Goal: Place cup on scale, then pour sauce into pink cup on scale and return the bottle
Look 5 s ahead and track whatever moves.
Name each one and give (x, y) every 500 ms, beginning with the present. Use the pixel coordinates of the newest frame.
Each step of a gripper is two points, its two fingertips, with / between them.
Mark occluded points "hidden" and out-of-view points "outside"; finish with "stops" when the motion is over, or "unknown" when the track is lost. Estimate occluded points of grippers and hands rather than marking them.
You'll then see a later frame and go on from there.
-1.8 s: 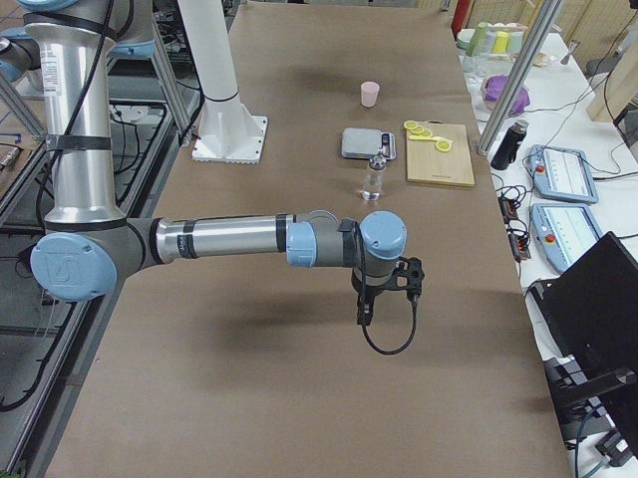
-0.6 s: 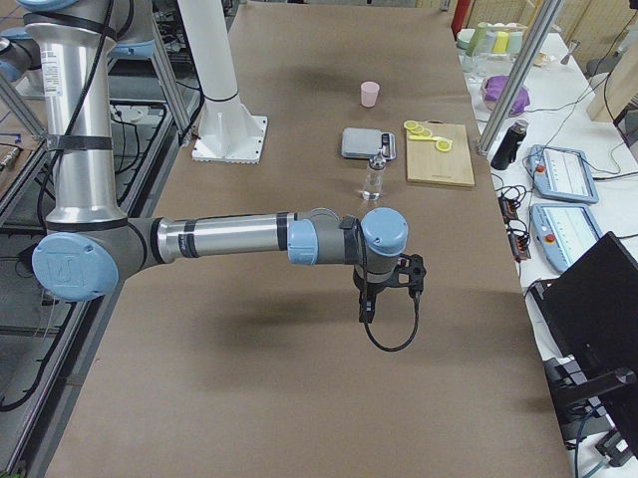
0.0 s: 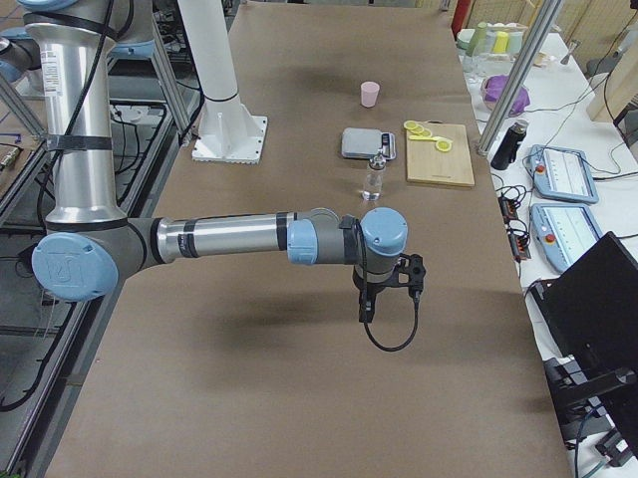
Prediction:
pink cup: (370, 94) (370, 94) (370, 94) (370, 94) (371, 93) (373, 93) (376, 100) (380, 110) (376, 120) (371, 128) (371, 128)
robot's left gripper: outside/(371, 5) outside/(381, 5) (380, 34)/(383, 43) (375, 66)/(378, 76) (369, 81)/(371, 92) (370, 90)/(370, 93) (379, 82)/(379, 83) (378, 103)/(378, 103) (369, 124)/(370, 124) (365, 114)/(371, 121) (368, 68)/(374, 79)
robot's right gripper: (365, 281)/(364, 315) (367, 280)/(365, 314) (369, 279)/(367, 313) (370, 278)/(368, 312) (370, 279)/(369, 313) (371, 278)/(371, 312) (373, 276)/(372, 310) (375, 274)/(375, 307) (376, 272)/(376, 306) (384, 261)/(386, 295) (412, 195)/(417, 224)

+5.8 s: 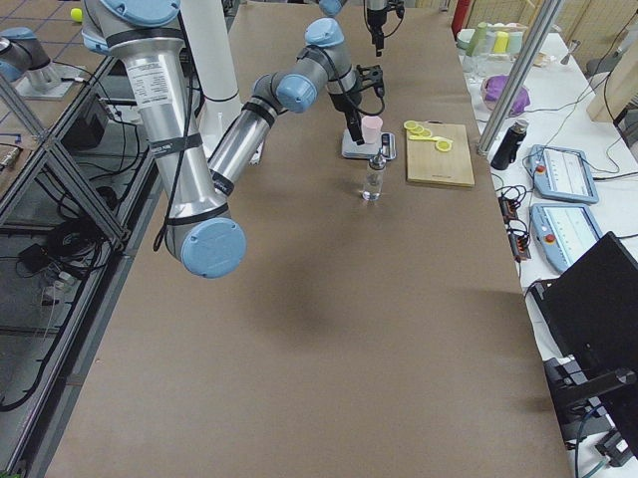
clear glass sauce bottle: (374, 178) (374, 178) (374, 178) (374, 178) (374, 178) (374, 178) (375, 177) (382, 170) (391, 159) (387, 154) (382, 150)
robot's right gripper: (358, 123)/(362, 145) (340, 144)/(345, 164) (349, 160)/(354, 180) (356, 167)/(363, 186) (362, 169)/(370, 186) (370, 171)/(378, 188) (376, 171)/(382, 184) (385, 163)/(391, 175) (393, 157)/(401, 163) (382, 150)/(390, 146) (379, 149)/(386, 138)

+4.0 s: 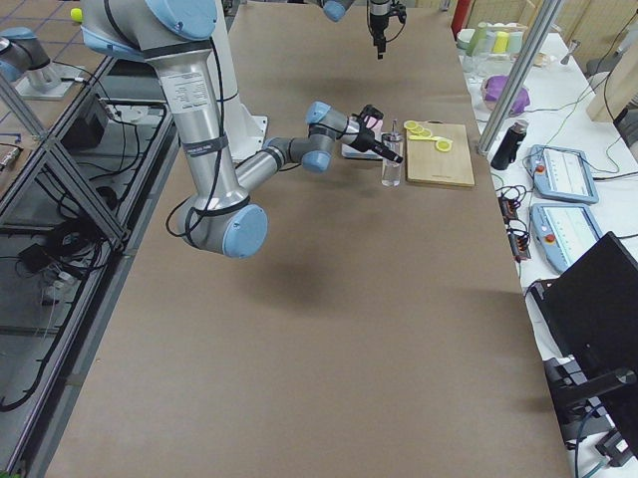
clear glass sauce bottle: (392, 158) (387, 154) (381, 150) (381, 145) (385, 139) (390, 139) (391, 139) (390, 140) (390, 143) (393, 151) (382, 167)
robot's left gripper: (376, 49)/(380, 61) (380, 44)/(383, 57) (380, 41)/(383, 54) (380, 42)/(383, 55) (381, 43)/(384, 56) (382, 43)/(385, 56) (382, 43)/(385, 56) (383, 42)/(386, 55) stops
robot's right gripper: (393, 156)/(401, 162) (382, 149)/(389, 145) (379, 149)/(386, 139) (383, 144)/(387, 130) (388, 140)/(391, 124) (395, 142)/(397, 126) (395, 139)/(398, 122) (392, 137)/(395, 124) (392, 140)/(397, 134) (396, 151)/(403, 153) (385, 170)/(390, 181)

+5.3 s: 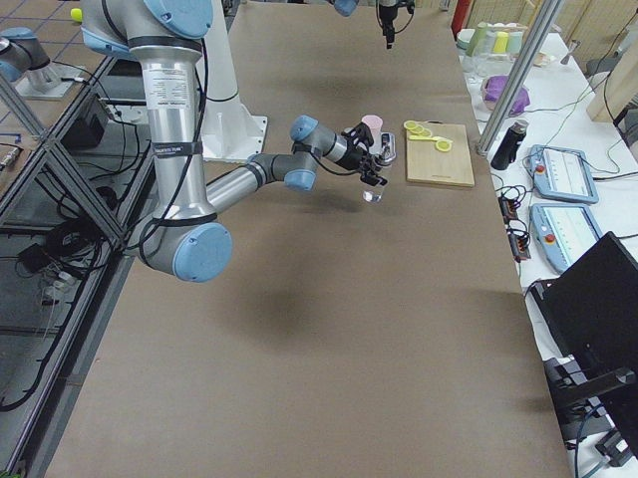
clear glass sauce bottle: (376, 175) (371, 182) (371, 186) (370, 190) (369, 193) stops
robot's right gripper: (381, 171)/(386, 184) (376, 177)/(380, 190) (375, 182)/(380, 195) (375, 184)/(380, 198) (373, 187)/(378, 200) (373, 188)/(378, 201) (371, 184)/(378, 201) (362, 187)/(370, 206) (339, 197)/(347, 216) (339, 205)/(349, 228) (369, 231)/(378, 260)

